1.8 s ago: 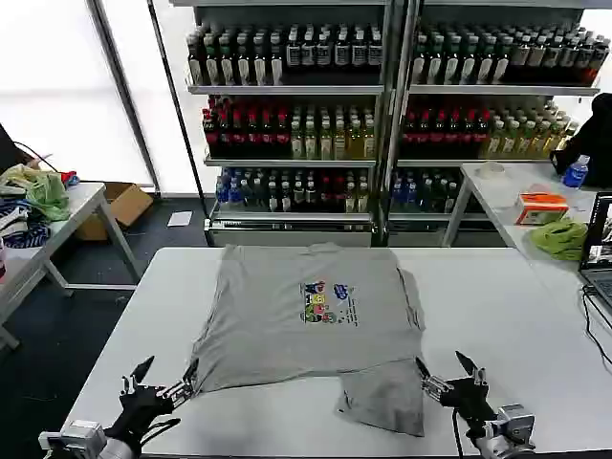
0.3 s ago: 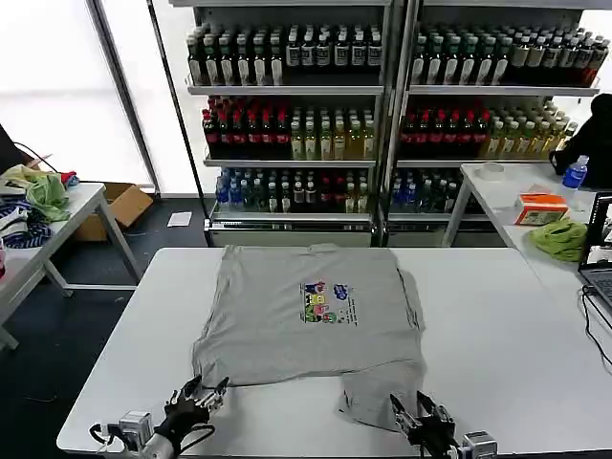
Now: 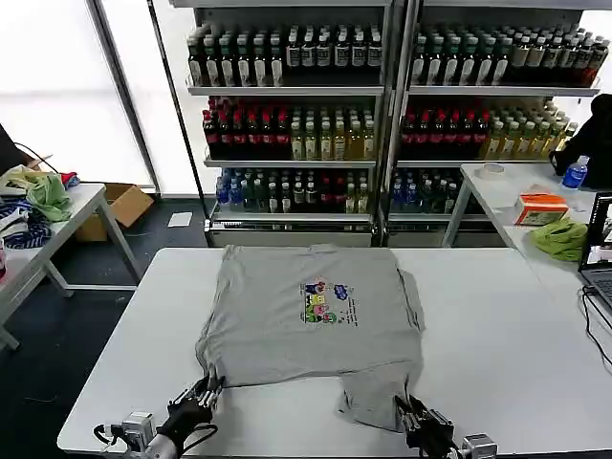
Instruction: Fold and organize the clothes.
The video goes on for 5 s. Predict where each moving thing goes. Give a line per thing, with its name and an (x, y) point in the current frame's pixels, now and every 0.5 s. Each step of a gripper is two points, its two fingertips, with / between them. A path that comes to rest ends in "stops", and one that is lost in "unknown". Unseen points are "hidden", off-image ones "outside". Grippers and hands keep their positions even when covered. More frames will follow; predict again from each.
gray printed shirt: (315, 323) (315, 323) (312, 329) (306, 334) (304, 325) (304, 314) (303, 305) stops
robot's left gripper: (221, 381)/(221, 381) (218, 380)/(219, 380) (206, 384)/(207, 384) (195, 389)/(195, 389) (199, 369)/(199, 369) (202, 343)/(202, 343) (204, 318)/(205, 318) (188, 311)/(216, 313) (175, 311)/(205, 313) (186, 332)/(216, 335) (191, 343)/(221, 344)
robot's right gripper: (400, 398)/(400, 398) (397, 391)/(397, 391) (401, 403)/(401, 403) (397, 408)/(397, 408) (392, 369)/(392, 369) (388, 327)/(388, 327) (375, 300)/(375, 300) (358, 298)/(388, 294) (377, 302)/(408, 299) (392, 322)/(425, 320) (382, 329)/(413, 327)

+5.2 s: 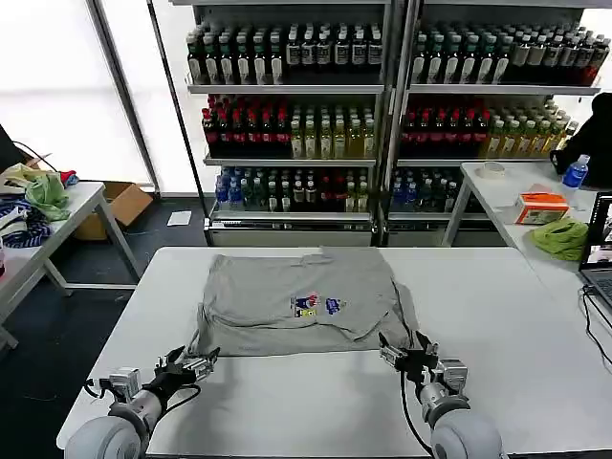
gray printed shirt: (304, 303) (304, 303) (305, 306) (307, 313) (306, 328) (304, 344) (301, 360) stops
robot's left gripper: (191, 346)/(220, 346) (206, 348)/(207, 348) (205, 347)/(206, 347) (202, 354)/(202, 354) (196, 375)/(196, 375) (187, 407)/(188, 407) (160, 415)/(196, 417) (140, 409)/(176, 410) (141, 366)/(175, 370) (151, 328)/(181, 334) (172, 309)/(199, 315)
robot's right gripper: (380, 332)/(408, 331) (396, 340)/(396, 340) (397, 342)/(397, 342) (407, 349)/(407, 349) (413, 368)/(413, 368) (416, 394)/(416, 394) (402, 407)/(439, 400) (411, 382)/(446, 375) (400, 314)/(431, 306) (381, 276)/(408, 270) (371, 271)/(396, 265)

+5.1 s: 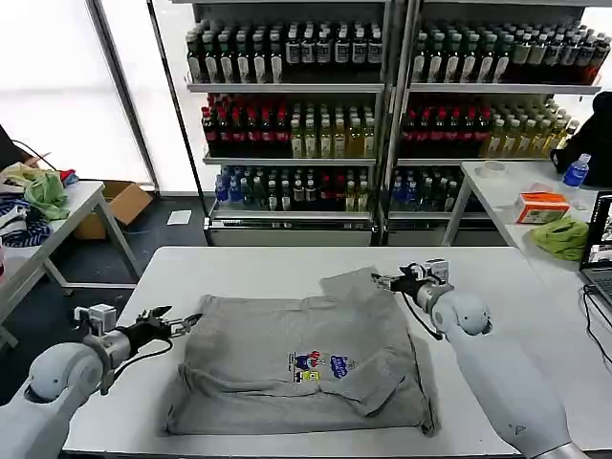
gray printed shirt: (301, 361) (301, 361) (301, 361) (301, 361) (301, 361) (301, 360) (299, 356) (298, 359) (299, 371) (299, 383) (299, 383)
robot's left gripper: (177, 306)/(203, 312) (201, 298)/(225, 304) (210, 298)/(234, 304) (220, 299)/(220, 299) (223, 303)/(223, 303) (221, 296)/(221, 296) (213, 284)/(213, 284) (206, 292)/(206, 292) (209, 320)/(209, 320) (198, 362)/(227, 372) (181, 367)/(212, 378)
robot's right gripper: (370, 272)/(394, 266) (362, 280)/(387, 274) (366, 280)/(366, 280) (360, 282)/(360, 282) (358, 280)/(358, 280) (361, 275)/(361, 275) (368, 267)/(368, 267) (381, 279)/(381, 279) (392, 315)/(392, 315) (383, 363)/(412, 359) (396, 354)/(426, 348)

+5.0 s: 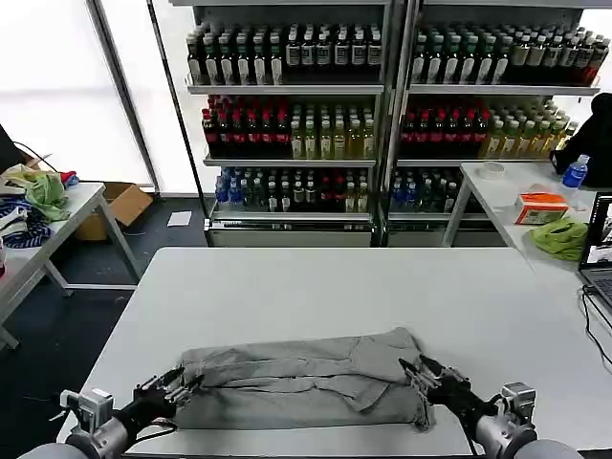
gray printed shirt: (299, 383) (299, 383) (299, 383) (300, 383) (301, 383) (289, 382) (246, 378) (191, 372) (216, 370) (239, 375) (243, 376)
robot's left gripper: (181, 367)/(212, 378) (148, 352)/(184, 356) (171, 367)/(205, 366) (180, 376)/(213, 375) (201, 378)/(201, 378) (198, 373)/(198, 373) (140, 360)/(140, 360) (79, 329)/(79, 329) (159, 309)/(159, 309) (234, 340)/(234, 340) (266, 352)/(266, 352)
robot's right gripper: (396, 354)/(426, 348) (411, 316)/(444, 308) (424, 315)/(458, 306) (427, 311)/(461, 303) (429, 308)/(462, 300) (427, 304)/(461, 296) (425, 302)/(458, 293) (424, 301)/(457, 293) (423, 306)/(456, 297) (422, 311)/(455, 303) (421, 315)/(454, 307)

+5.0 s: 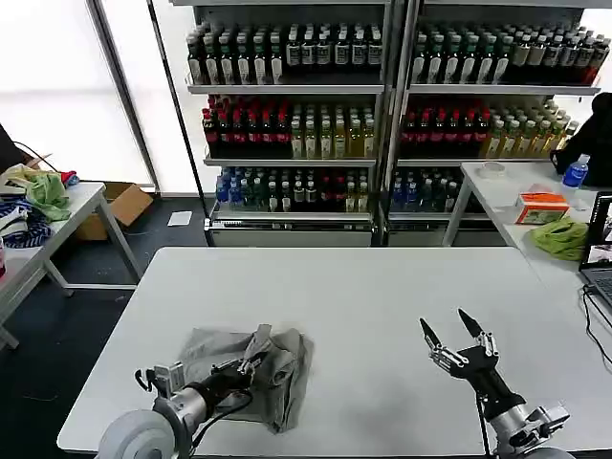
gray printed shirt: (243, 376) (243, 376) (243, 376) (243, 376) (243, 376) (243, 376) (243, 376) (232, 373) (175, 361) (130, 349) (145, 339)
robot's left gripper: (266, 352)/(266, 352) (271, 348)/(288, 350) (271, 346)/(299, 349) (242, 320)/(271, 322) (179, 339)/(209, 339) (172, 359)/(202, 358) (200, 364)/(200, 364) (206, 363)/(207, 363) (175, 347)/(175, 347) (78, 321)/(78, 321) (124, 308)/(124, 307)
robot's right gripper: (421, 315)/(454, 307) (417, 317)/(450, 308) (415, 317)/(448, 309) (415, 315)/(448, 306) (414, 312)/(447, 303) (416, 311)/(449, 302) (414, 311)/(447, 302) (415, 309)/(448, 300) (413, 306)/(446, 296) stops

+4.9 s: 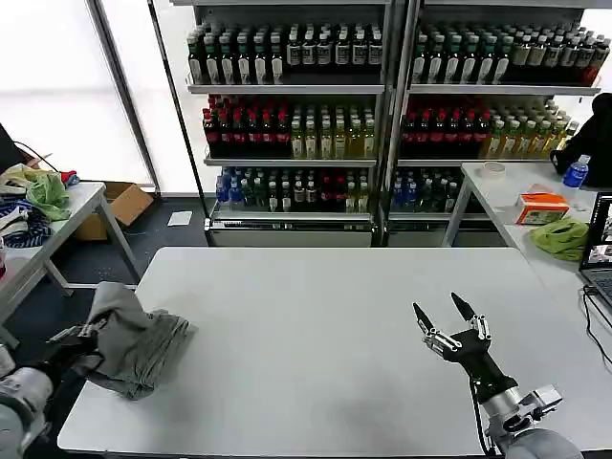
gray printed shirt: (134, 341) (191, 330) (243, 344) (295, 359) (316, 364) (315, 364) (309, 356) (317, 352) (327, 349) (334, 347) (334, 347)
robot's left gripper: (104, 311)/(105, 311) (211, 299)/(211, 299) (314, 327)/(340, 318) (365, 321)/(391, 310) (274, 272)/(298, 263) (224, 264)/(249, 254) (204, 266)/(229, 255) (197, 270)/(222, 259) (198, 271)/(223, 259) (206, 275)/(231, 265) (207, 281)/(232, 270)
robot's right gripper: (414, 300)/(447, 291) (415, 307)/(447, 298) (413, 314)/(445, 307) (390, 324)/(421, 318) (372, 363)/(400, 360) (364, 369)/(364, 369) (345, 351)/(345, 351) (362, 328)/(362, 328) (369, 333)/(397, 326) (360, 317)/(391, 310) (334, 327)/(364, 320)

